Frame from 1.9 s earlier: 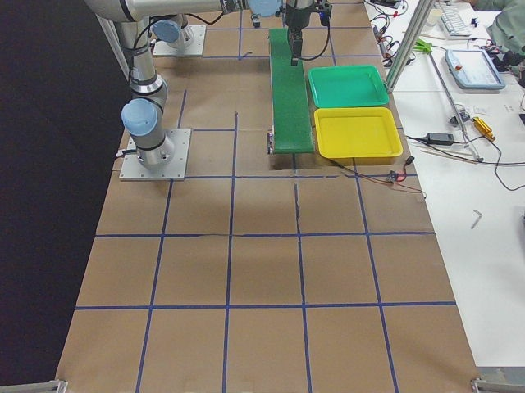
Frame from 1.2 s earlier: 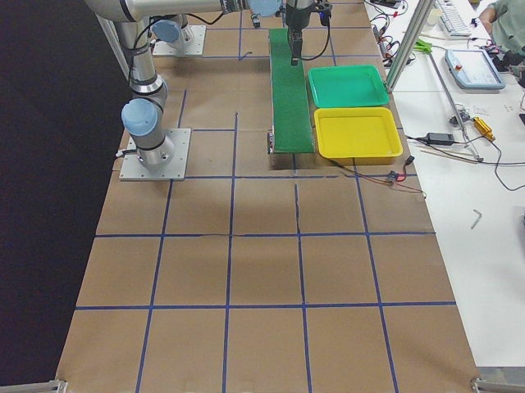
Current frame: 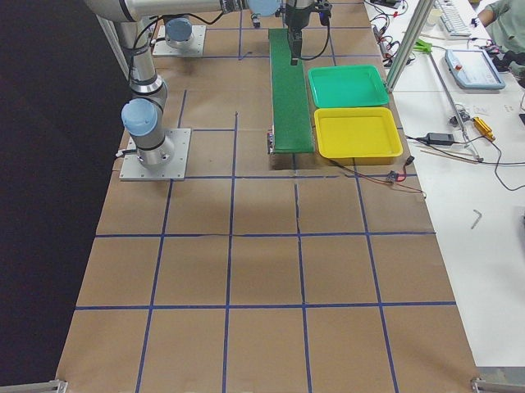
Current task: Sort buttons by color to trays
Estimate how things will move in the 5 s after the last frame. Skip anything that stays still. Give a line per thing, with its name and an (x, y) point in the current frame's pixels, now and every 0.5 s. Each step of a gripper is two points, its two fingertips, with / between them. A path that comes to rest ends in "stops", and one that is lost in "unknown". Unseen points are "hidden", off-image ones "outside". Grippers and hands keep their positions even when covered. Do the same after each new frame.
robot's left gripper: outside outside (274, 3)/(260, 7) (269, 15)/(255, 16) (264, 22)/(251, 23) (264, 22)/(253, 24) (265, 17)/(259, 19) (277, 10)/(271, 11) (288, 19)/(281, 19) (289, 33)/(281, 32) (293, 31)/(280, 30)
robot's right gripper: (292, 48)/(294, 65) (292, 49)/(294, 65) (292, 48)/(294, 65) (292, 49)/(294, 65) (292, 49)/(294, 65) (292, 48)/(294, 65) (292, 49)/(294, 65) (292, 49)/(294, 65) (292, 49)/(294, 65) (287, 50)/(296, 65) (275, 58)/(294, 70)

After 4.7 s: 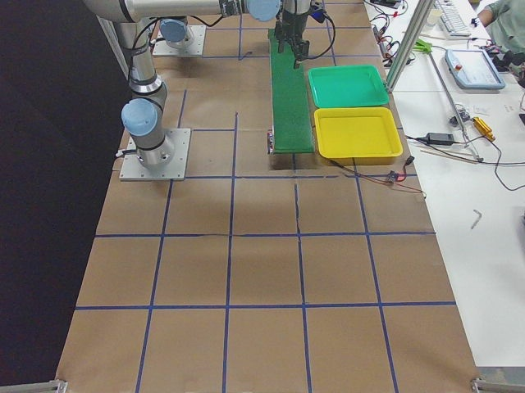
green push button: hidden hidden hidden hidden hidden hidden (290, 73) (290, 81) (291, 88) (298, 92) (306, 96)
robot's left gripper: (289, 34)/(282, 33) (297, 23)/(280, 23) (301, 5)/(288, 10) (300, 8)/(291, 15) (296, 15)/(287, 22) (295, 20)/(288, 25) (294, 19)/(290, 22) (296, 14)/(290, 16) (297, 24)/(290, 25) (290, 36)/(282, 36) (288, 37)/(278, 37)
robot's right gripper: (280, 54)/(295, 68) (272, 60)/(294, 69) (270, 67)/(294, 71) (271, 68)/(295, 70) (269, 75)/(292, 77) (272, 75)/(295, 76) (276, 73)/(297, 73) (282, 77)/(302, 76) (282, 86)/(302, 85) (286, 96)/(303, 95) (292, 104)/(301, 104)

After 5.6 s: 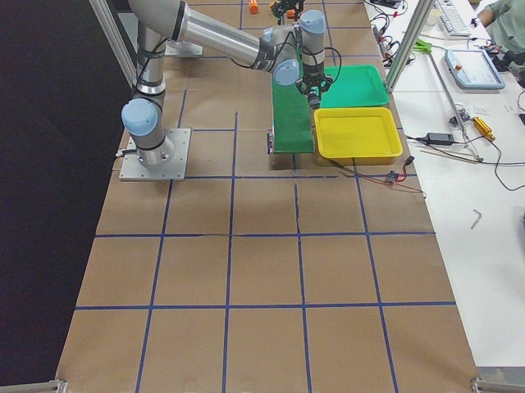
green push button: (314, 100) (329, 90) (329, 87) (323, 88) stops
green push button: hidden hidden hidden hidden (286, 70) (287, 77) (287, 85) (288, 93) (289, 99) (293, 104) (305, 102)
robot's left gripper: (294, 23)/(280, 26) (298, 6)/(287, 12) (297, 3)/(291, 11) (296, 9)/(292, 16) (295, 13)/(292, 18) (297, 8)/(294, 12) (299, 14)/(293, 17) (298, 29)/(289, 30) (291, 37)/(282, 37) (296, 33)/(279, 33) (297, 13)/(282, 16)
robot's right gripper: (310, 100)/(319, 99) (328, 90)/(337, 88) (323, 82)/(332, 80) (319, 80)/(339, 76) (304, 73)/(326, 72) (283, 77)/(305, 77) (280, 84)/(301, 85) (277, 91)/(298, 91) (278, 99)/(297, 98) (284, 108)/(296, 108) (293, 108)/(302, 108)

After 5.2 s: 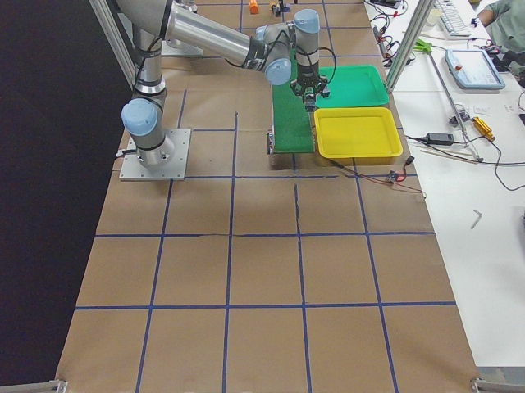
green push button: (310, 102) (319, 96) (328, 90) (335, 86) stops
orange cylinder: hidden hidden hidden (286, 72) (286, 79) (286, 86) (287, 93) (288, 100) (288, 108) (289, 117) (290, 126)
robot's left gripper: (294, 7)/(281, 10) (293, 1)/(284, 8) (290, 4)/(285, 12) (288, 9)/(284, 15) (288, 9)/(285, 13) (295, 5)/(291, 8) (300, 22)/(293, 24) (293, 40)/(285, 40) (291, 43)/(280, 42) (294, 23)/(277, 25) (286, 7)/(272, 10)
robot's right gripper: (304, 102)/(313, 101) (330, 86)/(339, 84) (336, 77)/(345, 75) (331, 72)/(347, 67) (317, 69)/(338, 67) (289, 68)/(311, 69) (280, 68)/(303, 68) stops

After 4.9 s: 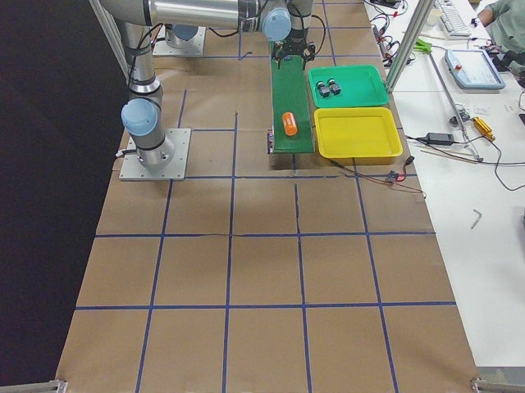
orange cylinder: (290, 124) (290, 136) (291, 148) (293, 164) (297, 183) stops
yellow push button: hidden hidden (288, 70) (288, 73) (288, 79) (289, 87) (290, 95) (292, 102) (298, 110) (322, 113) (335, 119)
robot's left gripper: (287, 8)/(274, 11) (284, 7)/(271, 11) (284, 12)/(271, 14) (280, 14)/(274, 15) (280, 10)/(275, 11) (286, 21)/(280, 21) (285, 36)/(279, 36) (291, 33)/(277, 33) (286, 8)/(270, 10) outside outside
robot's right gripper: (279, 68)/(302, 69) (279, 69)/(301, 71) (282, 73)/(304, 73) (285, 71)/(306, 70) (284, 74)/(304, 73) (284, 82)/(303, 82) (283, 96)/(301, 97) (287, 105)/(299, 104) (293, 112)/(302, 111) (317, 112)/(326, 111) (333, 120)/(341, 119)

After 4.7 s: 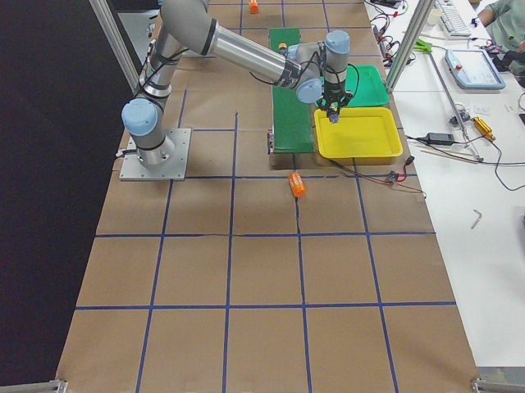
yellow push button: (334, 114) (336, 123) (337, 129) stops
yellow push button: (283, 50) hidden hidden (285, 73) (285, 80) (286, 88) (287, 96) (288, 104) (291, 112) (298, 117) (323, 114)
orange cylinder: (253, 7) (253, 7) (253, 7) (251, 7) hidden hidden hidden (285, 26) (285, 32) (284, 36) hidden
robot's left gripper: outside (261, 1)/(247, 1) (256, 6)/(242, 6) (257, 10)/(245, 11) (261, 7)/(254, 7) (278, 1)/(269, 1) (285, 15)/(276, 15) (290, 32)/(280, 32) (290, 36)/(281, 36) (293, 33)/(277, 32) (289, 12)/(272, 14)
robot's right gripper: (328, 116)/(337, 114) (332, 121)/(345, 118) (328, 107)/(350, 104) (303, 80)/(325, 81) (282, 72)/(303, 74) (278, 83)/(298, 83) (279, 102)/(299, 102) (280, 106)/(299, 106) (286, 113)/(294, 113) (291, 119)/(298, 119) (315, 114)/(323, 112)

